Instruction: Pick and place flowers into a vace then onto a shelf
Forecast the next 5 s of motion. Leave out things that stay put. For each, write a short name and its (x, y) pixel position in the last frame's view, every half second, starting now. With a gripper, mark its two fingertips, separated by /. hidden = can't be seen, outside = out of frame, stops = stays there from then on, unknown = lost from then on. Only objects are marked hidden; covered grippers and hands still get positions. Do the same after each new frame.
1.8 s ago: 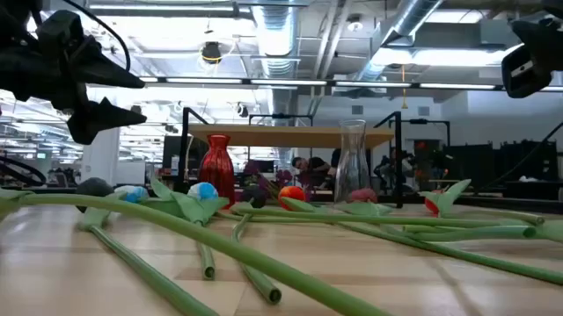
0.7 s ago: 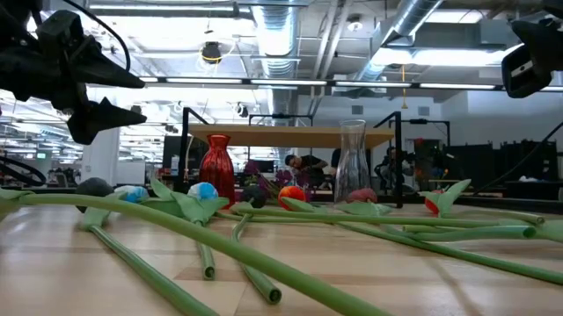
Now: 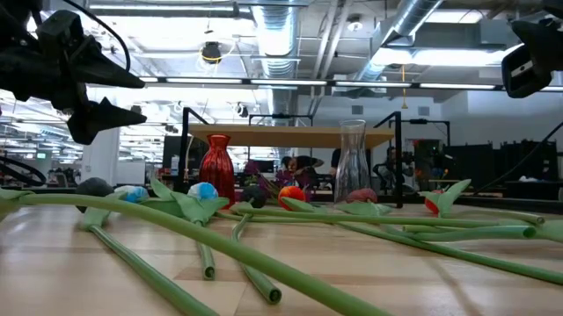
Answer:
robot's right gripper: (546, 0)/(516, 22) (546, 1)/(516, 22) outside outside (446, 42)/(445, 61) (440, 115)/(447, 134) (450, 166)/(463, 183) (444, 191)/(460, 207) (432, 204)/(449, 219) (434, 211)/(445, 220) (440, 214)/(441, 215)

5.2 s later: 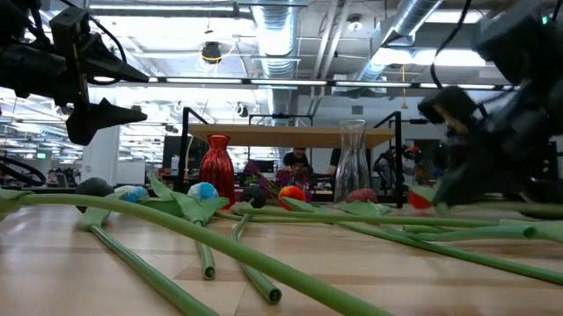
red tulip: (471, 204) (421, 113) (371, 23) hidden (356, 32) (358, 38) (356, 51) (352, 61) (352, 77) (352, 88) (347, 96)
robot's left gripper: (148, 115)/(149, 82) (147, 116)/(149, 83) (147, 118)/(148, 85) (147, 118)/(148, 85) (147, 117)/(146, 91) (125, 72)/(70, 46) (115, 54)/(49, 23) stops
robot's right gripper: (432, 200)/(432, 200) (392, 106)/(392, 106) outside (351, 9)/(351, 9) (356, 24)/(356, 24) (357, 26)/(357, 26) (348, 41)/(348, 41) (344, 37)/(347, 40) (343, 41)/(346, 45) (348, 55)/(350, 59) (360, 60)/(362, 63)

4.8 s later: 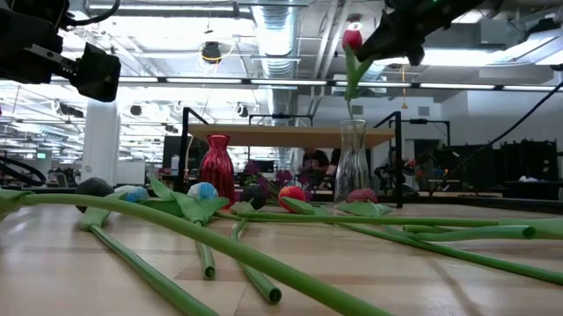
red tulip: (351, 95) (342, 98) (334, 101) stops
pink tulip: (457, 223) (457, 223) (457, 223) (457, 223) (457, 223) (457, 223) (457, 223) (457, 223) (457, 223) (454, 226) (458, 171)
robot's left gripper: (114, 58)/(48, 26) (114, 59)/(48, 26) (114, 59)/(48, 26) (114, 59)/(48, 26) (115, 59)/(49, 27) (114, 64)/(48, 33) (113, 65)/(48, 33) (113, 65)/(47, 33) (113, 65)/(47, 32) (113, 66)/(48, 31) (113, 49)/outside
robot's right gripper: (355, 58)/(357, 61) (375, 53)/(376, 57) (429, 49)/(426, 55) (518, 66)/(508, 73) (551, 111)/(535, 117) outside outside outside outside outside outside

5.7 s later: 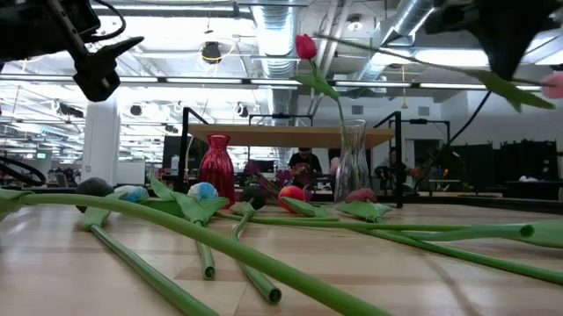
pink tulip: (466, 73) (399, 64) (353, 32) (345, 8) hidden hidden hidden (255, 5) (255, 5) (252, 15) (229, 11)
robot's left gripper: (144, 35)/outside (155, 1)/outside outside outside outside outside outside outside outside (300, 6)/(300, 5) outside
robot's right gripper: (498, 79)/(498, 79) (402, 72)/(402, 72) (357, 29)/(357, 29) outside outside outside outside outside outside outside outside

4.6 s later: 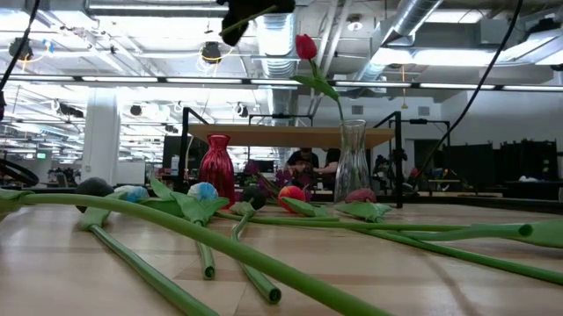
pink tulip: (252, 18) (224, 10) (201, 4) hidden hidden hidden hidden hidden hidden (329, 32) (349, 39)
robot's left gripper: (292, 6)/(292, 6) outside outside outside outside outside outside outside outside outside outside
robot's right gripper: outside outside (359, 16)/(368, 15) outside outside outside outside outside outside outside (339, 14)/(339, 14)

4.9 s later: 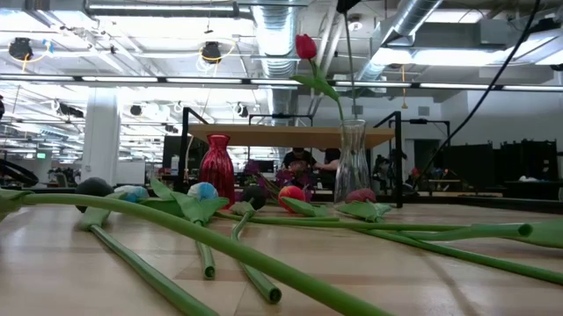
pink tulip: (348, 37) (349, 46) (350, 56) (352, 65) (351, 81) (340, 109) stops
long green flower stem with leaves: (431, 228) (431, 228) (431, 228) (431, 228) (431, 228) (431, 228) (431, 228) (431, 228) (431, 228) (437, 225) (471, 135)
black tulip: (245, 235) (245, 235) (245, 235) (245, 235) (245, 235) (245, 235) (245, 235) (245, 235) (245, 235) (247, 234) (264, 230)
robot's right gripper: (338, 13)/(338, 13) (343, 25)/(344, 25) (349, 49)/(349, 49) (349, 75)/(349, 75) (347, 80)/(355, 81) (355, 83)/(363, 89) (485, 20)/(472, 43) outside outside outside outside

